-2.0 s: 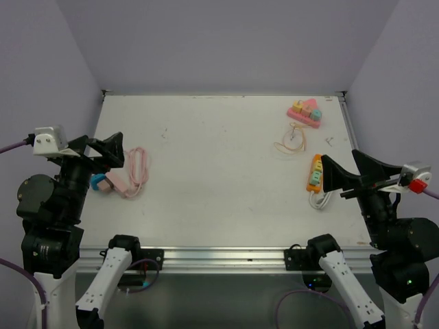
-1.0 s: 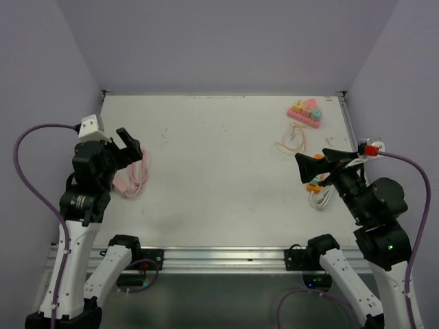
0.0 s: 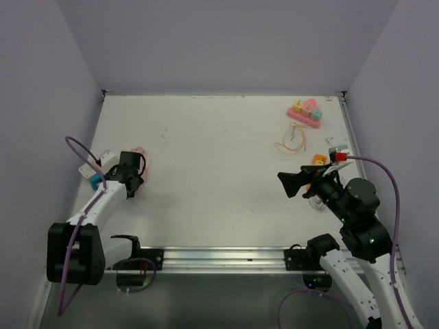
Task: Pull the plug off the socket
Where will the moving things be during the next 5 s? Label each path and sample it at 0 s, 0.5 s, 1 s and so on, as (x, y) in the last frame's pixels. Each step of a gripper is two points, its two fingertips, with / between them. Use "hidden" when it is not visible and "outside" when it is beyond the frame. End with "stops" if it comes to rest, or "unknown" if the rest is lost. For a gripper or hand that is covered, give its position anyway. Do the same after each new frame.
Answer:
pink power strip: (110, 177) (110, 177) (144, 167) (192, 167) (204, 170) (206, 171) (206, 171) (206, 171) (208, 174) (210, 173) (199, 157)
coiled pink cord: (138, 171) (139, 171) (161, 167) (205, 170) (222, 176) (225, 177) (225, 177) (225, 177) (225, 180) stops
small pink plug: hidden hidden hidden hidden (195, 175) (195, 175) (195, 175) (195, 175) (198, 179) (201, 176) (195, 160)
white plug adapter: (87, 171) (88, 170) (126, 154) (171, 147) hidden (195, 153) (195, 153) (195, 153) (196, 156) (199, 152) (193, 131)
blue plug adapter: (97, 181) (97, 180) (131, 164) (173, 159) hidden (194, 166) (194, 166) (194, 166) (196, 169) (198, 166) (192, 149)
robot's left gripper: (119, 195)/(132, 184) (120, 191)/(126, 185) (146, 182)/(151, 179) (196, 187)/(206, 187) (192, 170)/(218, 167) (146, 158)/(169, 150) (140, 180)/(162, 173) (141, 178)/(163, 171) (143, 177)/(165, 171) (161, 179)/(178, 175) (187, 182)/(198, 183)
robot's right gripper: (279, 172)/(301, 165) (279, 174)/(300, 166) (280, 173)/(301, 166) (278, 174)/(300, 167) (267, 172)/(288, 167) (238, 178)/(257, 176) (209, 156)/(223, 156) (203, 160)/(215, 161) (202, 161)/(208, 161) (207, 161)/(211, 162) (199, 143)/(202, 146)

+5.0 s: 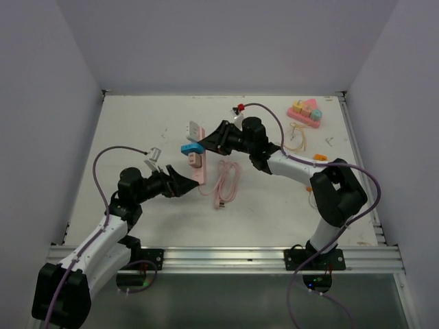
pink power strip: (199, 157) (197, 152) (195, 152) (193, 154) (191, 156) (181, 161) (176, 174) (176, 175) (176, 175) (179, 176) (184, 175)
small pink plug: (195, 160) (195, 156) (194, 157) (195, 158) (196, 162) (192, 164) (184, 176) (184, 177) (185, 178) (188, 180) (192, 180)
white plug adapter: (193, 131) (191, 124) (189, 124) (187, 125) (186, 129) (183, 137) (178, 151) (179, 153) (180, 154) (184, 155) (192, 154)
blue plug adapter: (192, 149) (192, 144) (190, 144) (191, 146) (191, 151) (187, 154) (181, 166) (182, 168) (182, 169) (186, 170) (191, 169)
robot's left gripper: (187, 182)/(198, 183) (191, 177)/(198, 179) (196, 174)/(199, 176) (201, 174)/(201, 175) (198, 176)/(200, 177) (187, 180)/(192, 179) (178, 193)/(184, 190) (177, 194)/(183, 192) (178, 195)/(184, 193) stops
robot's right gripper: (199, 143)/(202, 146) (197, 137)/(199, 139) (196, 136)/(197, 138) (194, 138)/(195, 140) (194, 138)/(197, 143) (213, 141)/(227, 144) (197, 178)/(211, 178) (184, 179)/(197, 180) (185, 178)/(189, 178) (189, 179)/(193, 179) (195, 179)/(199, 179)

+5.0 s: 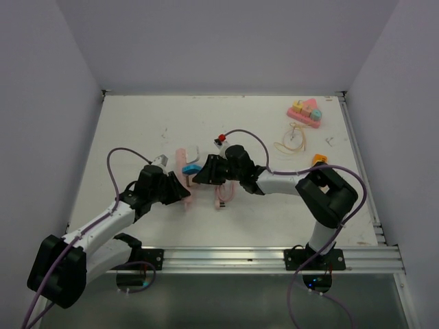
pink power strip: (184, 175) (163, 179) (161, 178) (172, 178) (176, 176) (179, 176) (181, 180) (184, 182) (185, 185) (183, 188) (184, 189)
small pink plug: (193, 180) (213, 165) (240, 160) (229, 149) (226, 147) hidden hidden hidden hidden hidden hidden
white plug adapter: (192, 154) (168, 160) (167, 158) (181, 158) (187, 157) (190, 158) (194, 160) (197, 163) (198, 166) (197, 169) (199, 171)
blue plug adapter: (191, 169) (172, 171) (170, 171) (181, 171) (185, 170) (188, 171) (190, 174) (193, 176) (194, 179) (193, 182) (194, 183)
robot's left gripper: (182, 195)/(187, 193) (165, 196)/(171, 193) (163, 195)/(168, 192) (171, 195)/(176, 193) (174, 193)/(180, 192) (176, 194)/(181, 193) (178, 197)/(184, 196) (179, 198)/(186, 197) (177, 200)/(190, 197) (183, 194)/(187, 193) (181, 195)/(186, 193)
robot's right gripper: (195, 179)/(199, 179) (213, 166)/(217, 166) (242, 159)/(245, 160) (231, 148)/(234, 151) (221, 141)/(235, 148) (211, 155)/(226, 159) (192, 161)/(205, 164) (194, 162)/(197, 163) (195, 166)/(197, 166) (193, 169)/(195, 170) (195, 170)/(197, 171)

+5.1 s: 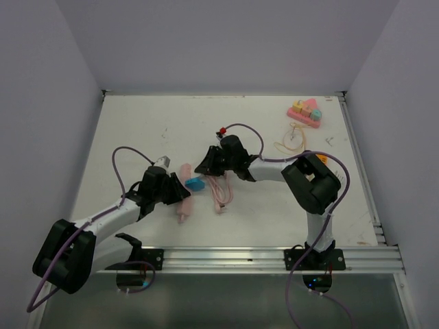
pink power strip: (185, 189) (176, 186) (173, 186) (173, 188) (174, 188) (176, 189) (177, 189) stops
white plug adapter: (200, 171) (215, 166) (243, 160) (239, 156) (239, 153) (239, 153) hidden hidden (239, 153) stops
blue plug adapter: (195, 184) (184, 178) (180, 179) (182, 181) (183, 182) (184, 183) (187, 184) (189, 186) stops
robot's left gripper: (182, 195)/(187, 193) (174, 192)/(179, 189) (171, 193)/(177, 190) (172, 194)/(177, 192) (173, 195)/(178, 192) (175, 195)/(180, 193) (176, 196)/(181, 194) stops
robot's right gripper: (197, 170)/(199, 171) (215, 162)/(217, 163) (245, 157)/(247, 158) (234, 148)/(241, 154) (243, 145)/(259, 154) (210, 167)/(226, 167) (191, 181)/(205, 174) (187, 179)/(203, 181) (183, 185)/(198, 190) (182, 182)/(196, 187) (184, 182)/(195, 187)

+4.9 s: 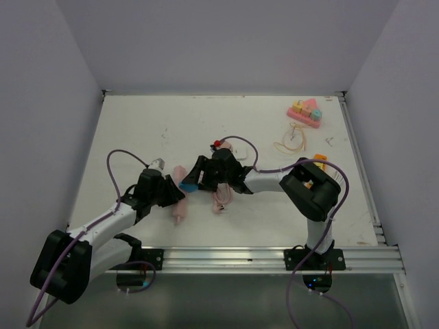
pink power strip: (180, 191) (178, 190) (175, 190) (172, 189) (173, 189) (174, 188) (159, 177) (132, 174) (123, 175) stops
coiled pink cord: (217, 187) (217, 187) (217, 187) (217, 187) (217, 187) (217, 187) (214, 186) (200, 183) (190, 180) stops
blue plug adapter: (189, 186) (198, 180) hidden hidden hidden (245, 173) stops
robot's left gripper: (178, 197)/(183, 195) (179, 198)/(184, 196) (173, 196)/(178, 193) (170, 196)/(175, 193) (170, 196)/(175, 193) (172, 195)/(178, 192) (161, 181)/(167, 178) (125, 181)/(132, 172) (107, 173)/(123, 156) (159, 169)/(181, 162) (193, 181)/(208, 181)
robot's right gripper: (184, 182)/(195, 186) (188, 182)/(199, 187) (212, 165)/(223, 169) (240, 167)/(255, 169) (236, 168)/(252, 167) (235, 173)/(256, 172) (245, 165)/(267, 163) (249, 172)/(271, 169) (251, 173)/(273, 170) (257, 173)/(279, 170) (263, 176)/(285, 174)

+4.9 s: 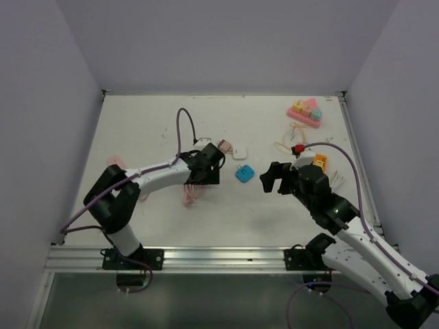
pink power strip: (124, 175) (123, 175) (103, 186) (100, 188) stops
coiled pink cord: (191, 180) (182, 178) (135, 181) stops
orange power strip: (317, 173) (317, 173) (317, 173) (317, 173) hidden (317, 173) (316, 173) (311, 172) (310, 172) (298, 172) (282, 174)
coiled white cord: (327, 191) (327, 191) (327, 191) (327, 191) (327, 191) (327, 191) (327, 191) (325, 191) (324, 191) (321, 191) (314, 192)
robot's left gripper: (192, 180)/(212, 180) (191, 180)/(192, 179) (139, 179)/(143, 177) (126, 168)/(148, 156) (130, 165)/(153, 158) (131, 164)/(155, 159) stops
robot's right gripper: (261, 176)/(284, 173) (263, 176)/(286, 174) (264, 177)/(288, 176) (281, 176)/(306, 180) (308, 171)/(330, 183) (304, 171)/(325, 183) (303, 174)/(320, 182) (295, 170)/(312, 178) (296, 172)/(317, 181) (293, 174)/(310, 180) (277, 177)/(295, 181)

